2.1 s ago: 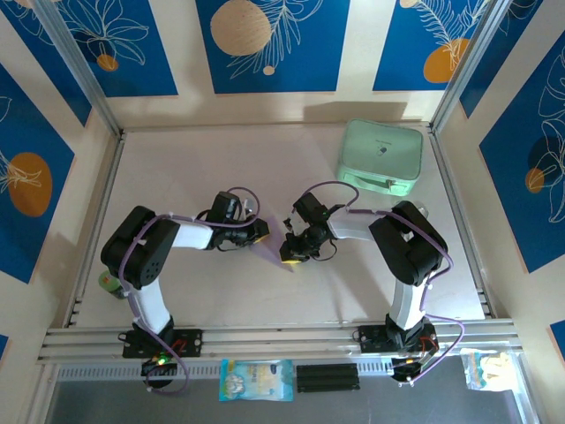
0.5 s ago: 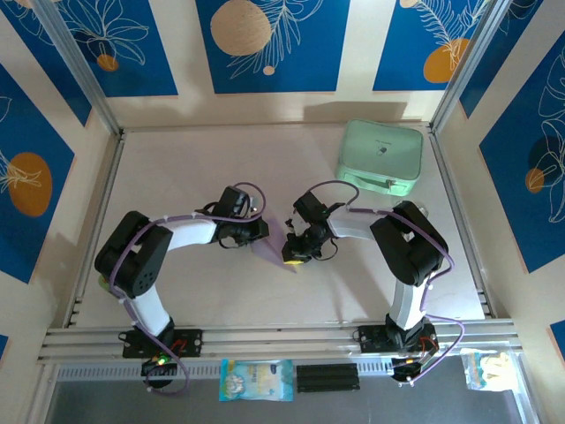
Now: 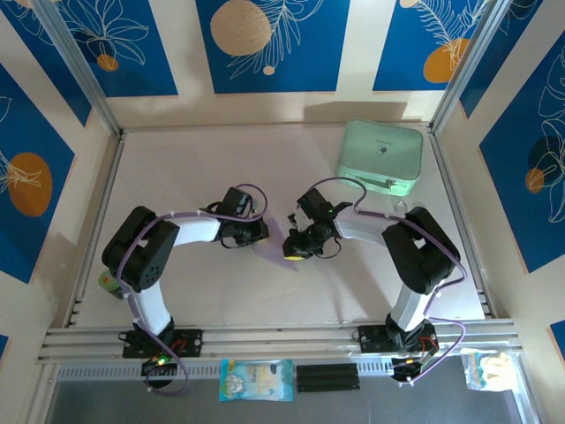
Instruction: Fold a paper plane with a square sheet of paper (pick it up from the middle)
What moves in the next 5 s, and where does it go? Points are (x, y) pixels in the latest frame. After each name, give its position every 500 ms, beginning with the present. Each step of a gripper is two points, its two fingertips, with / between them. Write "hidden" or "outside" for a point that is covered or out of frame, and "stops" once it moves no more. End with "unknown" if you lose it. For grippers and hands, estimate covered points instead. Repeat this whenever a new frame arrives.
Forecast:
purple folded paper: (271, 240) (271, 240) (271, 239) (270, 239) (270, 239) (270, 240) (269, 240) (268, 240) (265, 237) (269, 216) (269, 207)
robot's left gripper: (266, 236)/(267, 235) (265, 236)/(266, 236) (264, 236)/(265, 236) (264, 236)/(264, 236) (264, 236)/(264, 236) (265, 235)/(266, 235) (252, 205)/(265, 199) (234, 222)/(248, 211) (239, 220)/(253, 207) (250, 210)/(261, 199) (269, 207)/(274, 200)
robot's right gripper: (286, 256)/(289, 257) (277, 249)/(278, 249) (279, 251)/(280, 251) (290, 260)/(291, 260) (297, 266)/(297, 266) (305, 270)/(306, 270) (288, 233)/(297, 234) (278, 232)/(285, 233) (273, 231)/(273, 231) (277, 208)/(277, 208) (277, 196)/(277, 196)

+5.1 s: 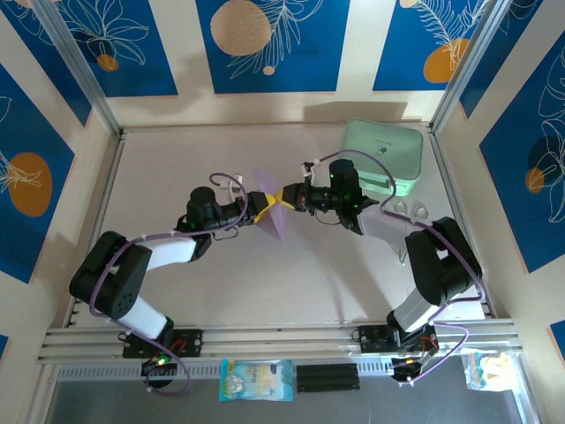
purple folded paper: (269, 205) (269, 203) (267, 199) (255, 193) (226, 208) (237, 216) (248, 222) (249, 222) (251, 222) (253, 223) (255, 225)
robot's left gripper: (270, 206)/(274, 200) (273, 203)/(274, 200) (274, 202)/(274, 201) (259, 196)/(260, 196) (237, 210)/(238, 210) (241, 219)/(244, 221) (253, 226)/(261, 229) (281, 231)/(290, 232) (241, 233)/(245, 233) stops
robot's right gripper: (277, 196)/(277, 196) (277, 196)/(277, 196) (279, 195)/(281, 198) (303, 193)/(313, 198) (315, 200)/(327, 205) (322, 200)/(334, 207) (323, 200)/(335, 206) (327, 198)/(338, 206) (314, 207)/(325, 213) (301, 205)/(313, 211) (286, 206)/(294, 211)

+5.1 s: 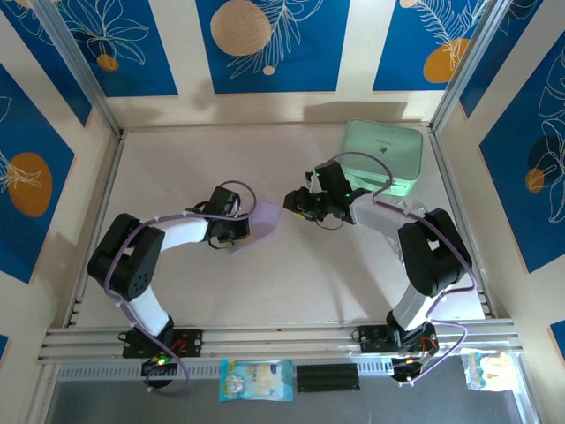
purple folded paper: (255, 225) (268, 236) (271, 237) (278, 238) (288, 239) (288, 239) (289, 239) (290, 239) (290, 237) (290, 234) (289, 229)
robot's left gripper: (247, 232)/(247, 232) (262, 243)/(263, 243) (260, 242)/(261, 242) (258, 247)/(261, 246) (266, 249)/(267, 248) (266, 252)/(266, 252) (265, 252)/(266, 252) (265, 252)/(265, 252) (266, 252)/(267, 251) (271, 246)/(272, 245) (271, 243)/(272, 242)
robot's right gripper: (285, 206)/(293, 210) (276, 217)/(280, 218) (267, 219)/(269, 220) (281, 223)/(284, 224) (289, 224)/(291, 225) (282, 218)/(285, 220) (269, 235)/(272, 236) (281, 226)/(283, 227) (301, 215)/(308, 220) (301, 244)/(309, 250) (298, 243)/(305, 248)

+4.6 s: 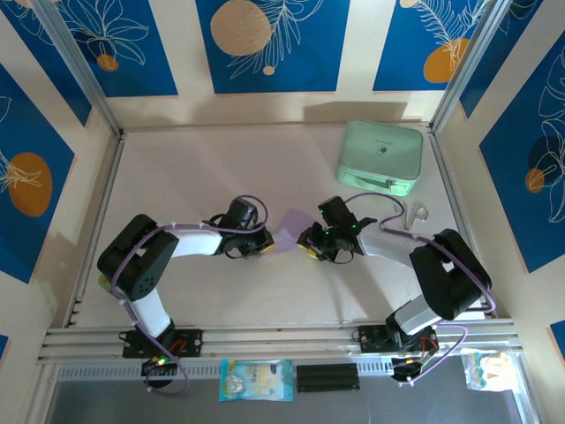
robot's left gripper: (271, 245)/(272, 244) (271, 243)/(272, 242) (274, 240)/(276, 238) (275, 234)/(276, 234) (275, 236)/(275, 235) (275, 236)/(275, 235) (275, 236)/(275, 235) (275, 236)/(275, 235) (269, 224)/(279, 223) (281, 236)/(290, 245) (284, 238)/(290, 245)
robot's right gripper: (301, 245)/(309, 251) (297, 241)/(303, 246) (289, 238)/(294, 242) (289, 237)/(294, 241) (297, 234)/(304, 240) (297, 238)/(304, 244) (294, 232)/(300, 238) (296, 234)/(298, 236) (301, 230)/(301, 230) stops

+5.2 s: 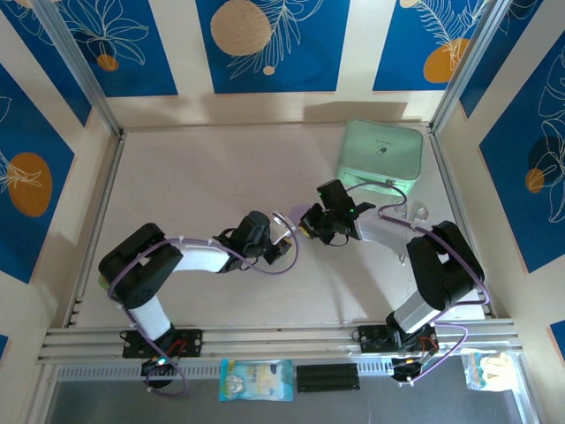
purple folded paper: (294, 226) (298, 229) (302, 232) (305, 232) (302, 231) (301, 231) (299, 231) (297, 231) stops
robot's left gripper: (285, 237)/(290, 243) (287, 241)/(289, 244) (287, 247)/(289, 249) (288, 250)/(289, 252) (294, 246)/(295, 246) (293, 242)/(294, 242) (292, 243)/(293, 243) (288, 244)/(292, 243) (286, 245)/(290, 243) (284, 243)/(289, 241) (279, 240)/(285, 237)
robot's right gripper: (304, 228)/(304, 228) (302, 227)/(310, 236) (307, 220)/(318, 232) (319, 217)/(329, 228) (315, 225)/(327, 233) (304, 231)/(317, 237) (301, 231)/(315, 237) stops

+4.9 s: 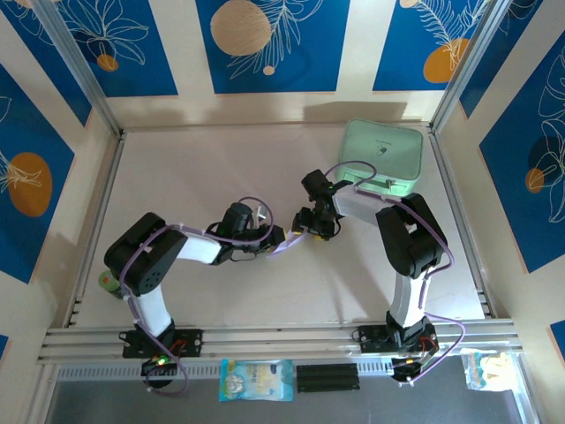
purple folded paper: (294, 233) (293, 233) (293, 233) (292, 233) (291, 233) (289, 234) (288, 233) (286, 233) stops
robot's left gripper: (280, 240)/(286, 237) (277, 245)/(283, 242) (277, 246)/(284, 245) (276, 247)/(280, 247) stops
robot's right gripper: (299, 234)/(315, 238) (299, 234)/(315, 238) (298, 234)/(315, 238) (298, 234)/(316, 238) (298, 233)/(316, 238) (296, 234)/(314, 238) (297, 234)/(315, 237) (296, 235)/(315, 238) (292, 233)/(310, 236) (287, 228)/(300, 230) (286, 230)/(301, 233)

